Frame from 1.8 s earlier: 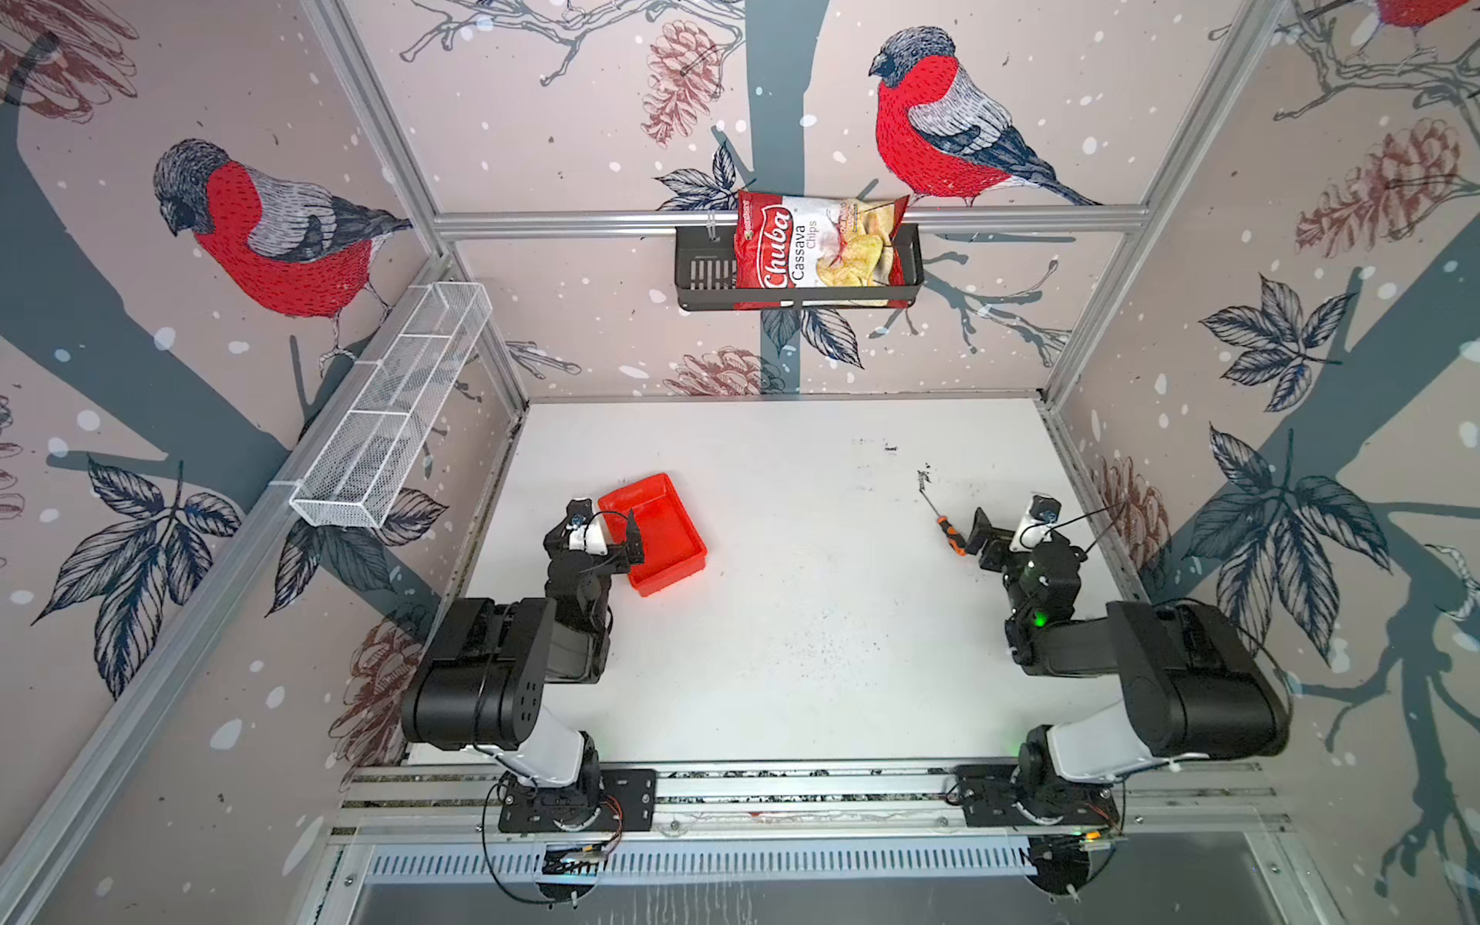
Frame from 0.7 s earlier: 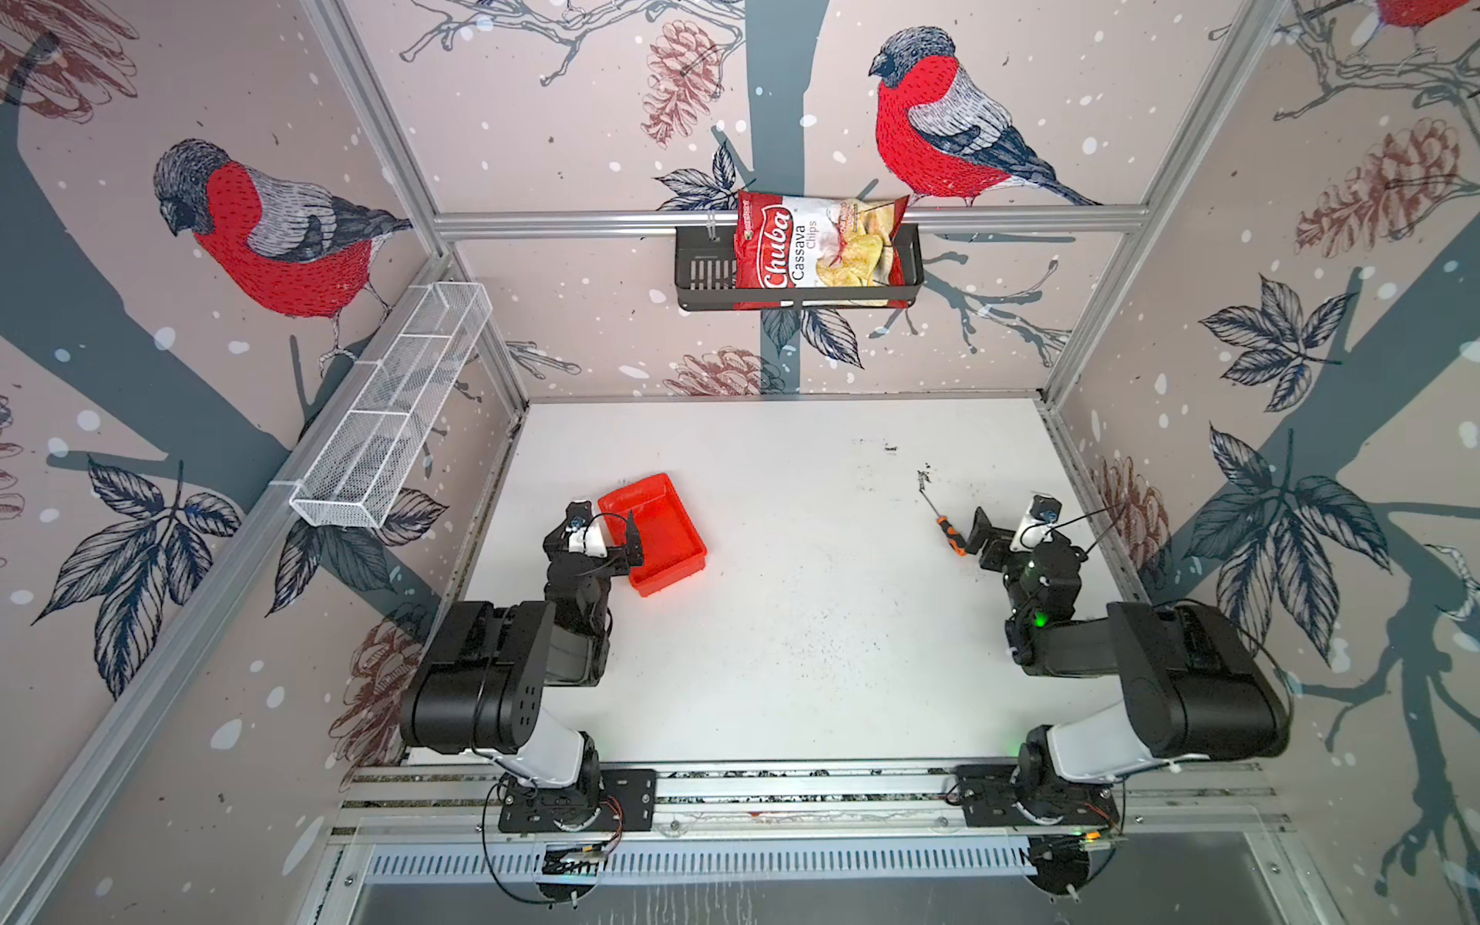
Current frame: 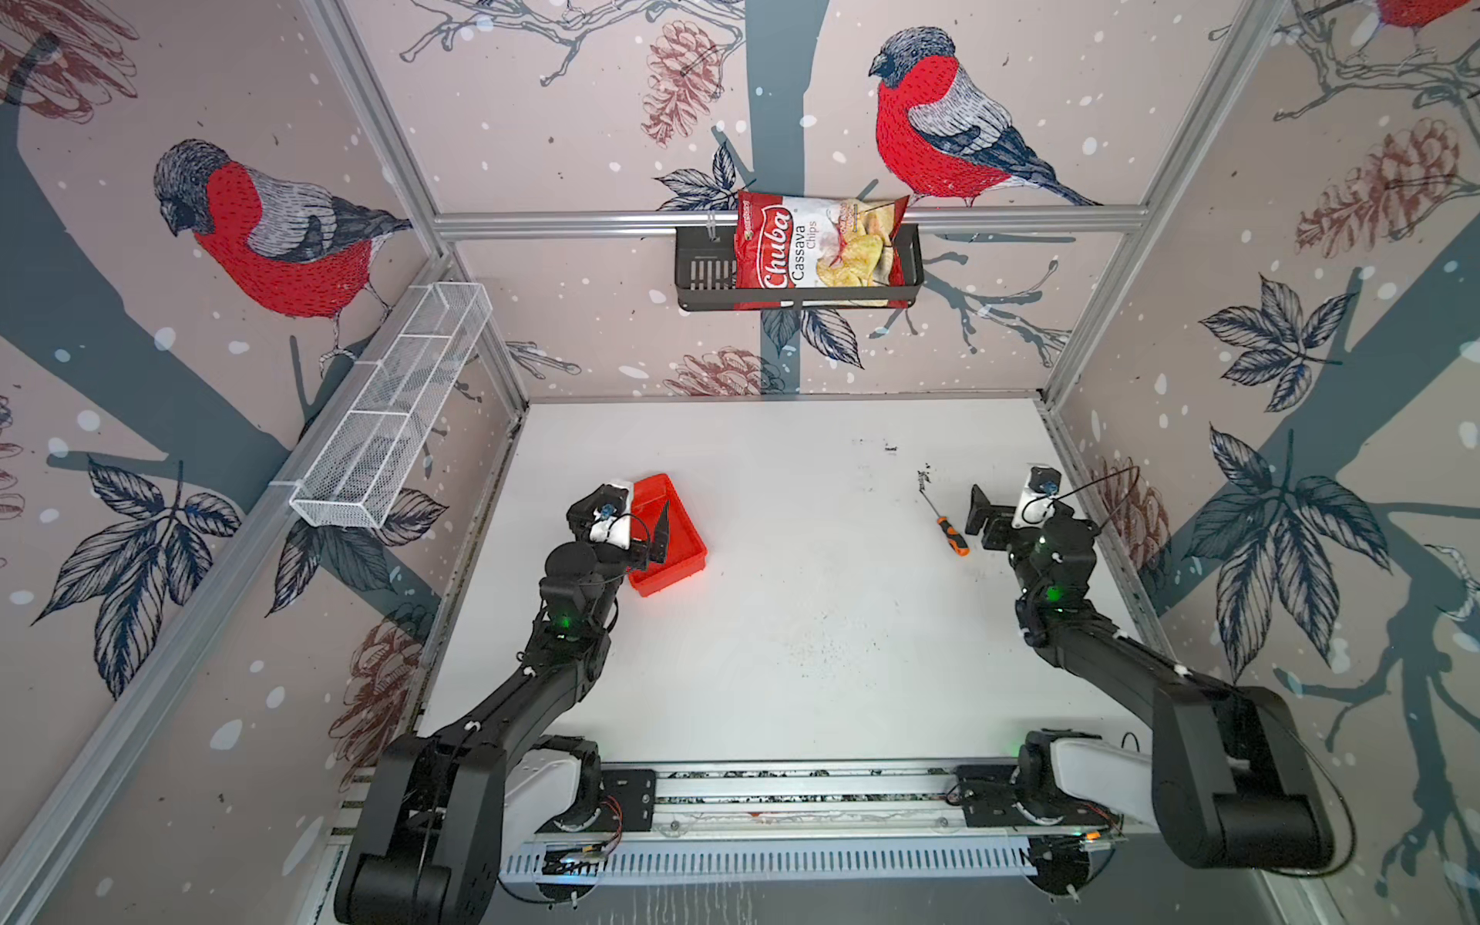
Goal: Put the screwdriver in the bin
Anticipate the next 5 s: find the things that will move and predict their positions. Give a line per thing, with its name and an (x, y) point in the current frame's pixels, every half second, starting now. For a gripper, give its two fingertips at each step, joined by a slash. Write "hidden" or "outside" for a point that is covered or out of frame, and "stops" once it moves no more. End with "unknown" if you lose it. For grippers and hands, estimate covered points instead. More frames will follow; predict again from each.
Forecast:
orange-handled screwdriver: (946, 525) (946, 525) (946, 525) (946, 525) (946, 525) (946, 525) (948, 506) (896, 473) (848, 451) (810, 450) (784, 454)
robot's left gripper: (606, 487)/(665, 503) (691, 490)/(739, 527) (747, 513)/(783, 560) (758, 525)/(790, 575) (758, 529)/(789, 578) (756, 534)/(788, 583) (748, 523)/(787, 564) (744, 476)/(791, 498) (768, 459)/(808, 474) (779, 451)/(808, 461) (782, 451)/(799, 456)
robot's right gripper: (975, 488)/(1035, 492) (946, 496)/(1004, 485) (943, 509)/(998, 500) (931, 525)/(983, 516) (940, 542)/(971, 536) (948, 543)/(961, 541) (950, 531)/(964, 529) (911, 486)/(924, 482) (849, 473)/(860, 467) (812, 474)/(822, 466) (793, 480)/(802, 471)

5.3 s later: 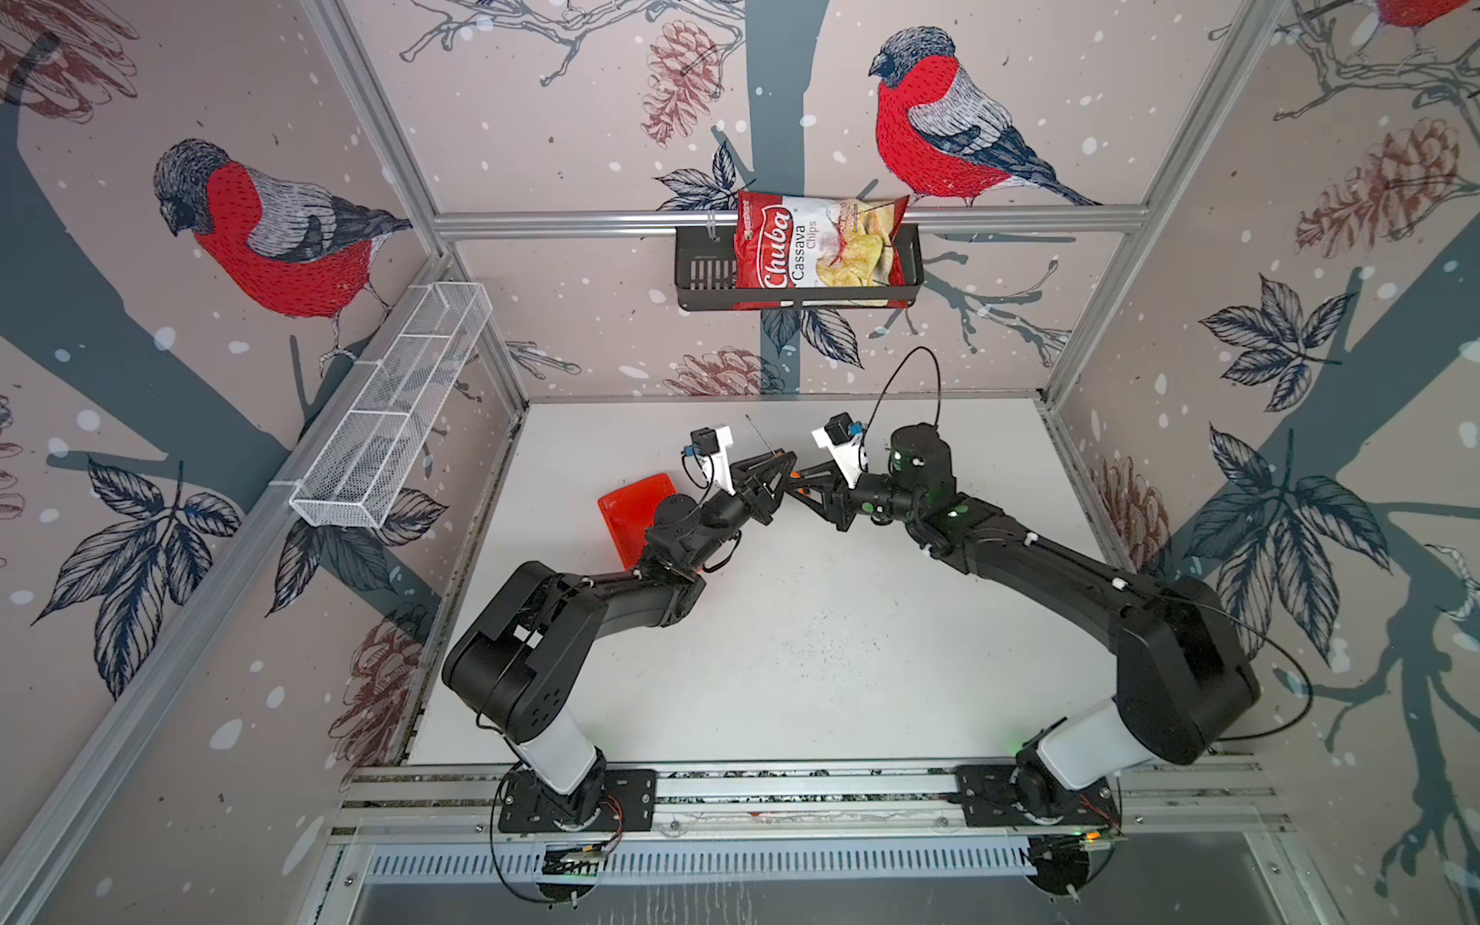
orange-handled screwdriver: (775, 456) (767, 456) (716, 470) (669, 491) (641, 521) (645, 542) stops
robot's left gripper: (783, 452)/(794, 455) (778, 452)/(785, 454) (724, 455)/(732, 455) (663, 479)/(674, 477) (644, 491)/(656, 491) (651, 525)/(662, 526) (653, 543)/(664, 544) (643, 534)/(668, 536) (632, 499)/(672, 500) (624, 475)/(679, 476) (605, 485)/(663, 487)
robot's right gripper: (787, 487)/(794, 477) (781, 498)/(800, 471) (760, 514)/(787, 469) (734, 519)/(758, 466) (728, 529)/(749, 473) (735, 530)/(758, 476) (736, 528)/(758, 474) (738, 525)/(761, 472) (748, 515)/(773, 462) (789, 485)/(826, 444) (899, 457)/(957, 443)

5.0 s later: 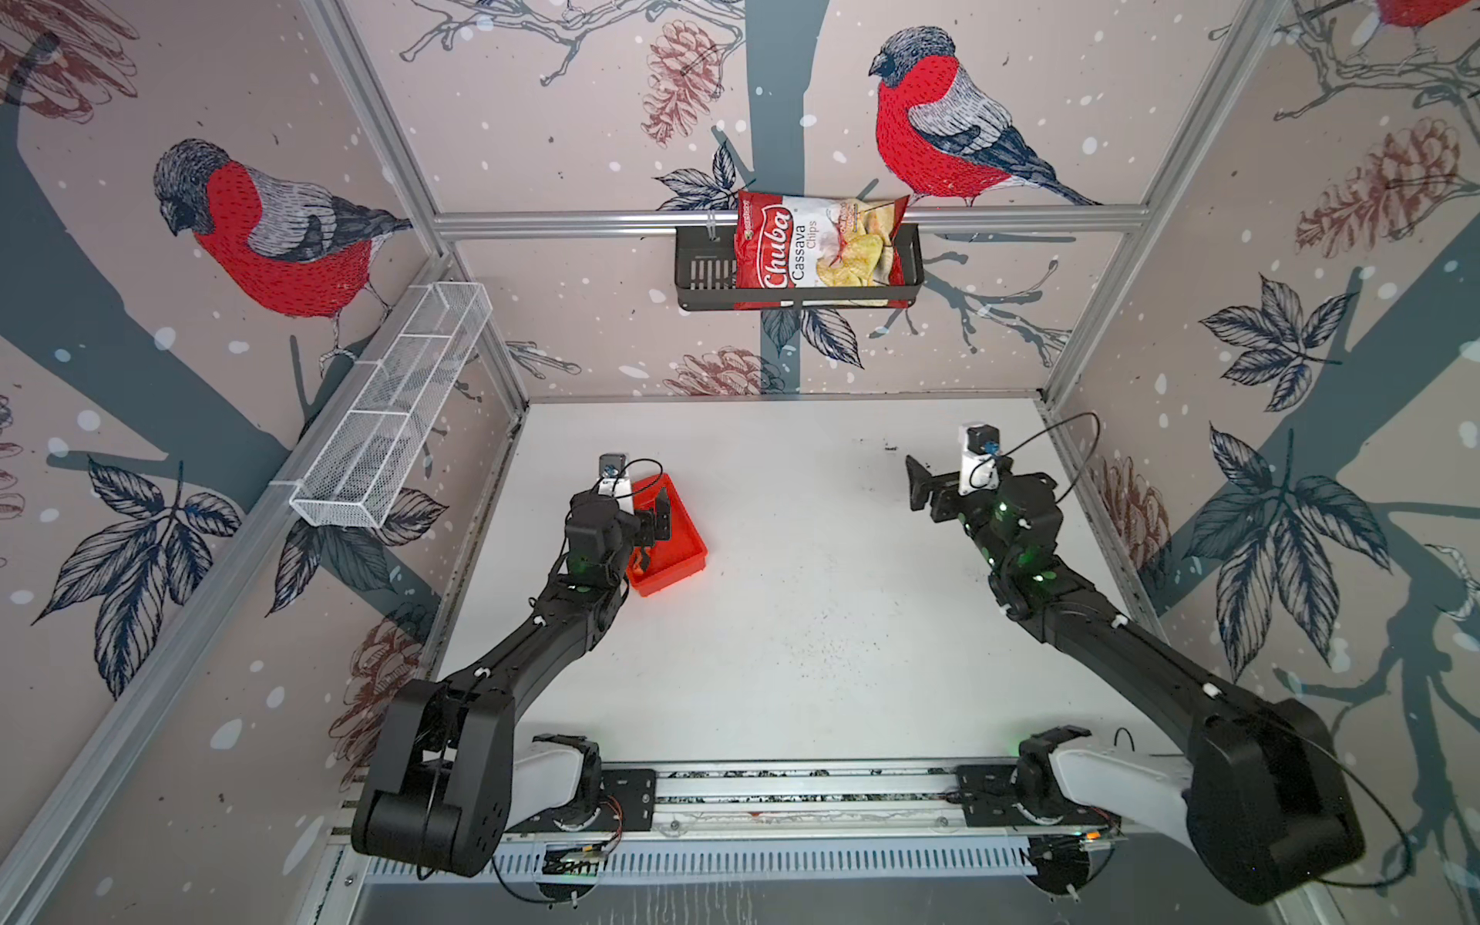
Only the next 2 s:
robot's left gripper: (603, 487)/(662, 490) (585, 512)/(644, 511) (578, 523)/(635, 519) (562, 525)/(619, 515) (562, 524)/(620, 515)
robot's right gripper: (908, 459)/(967, 447) (979, 495)/(1041, 502) (977, 514)/(1035, 523) stops

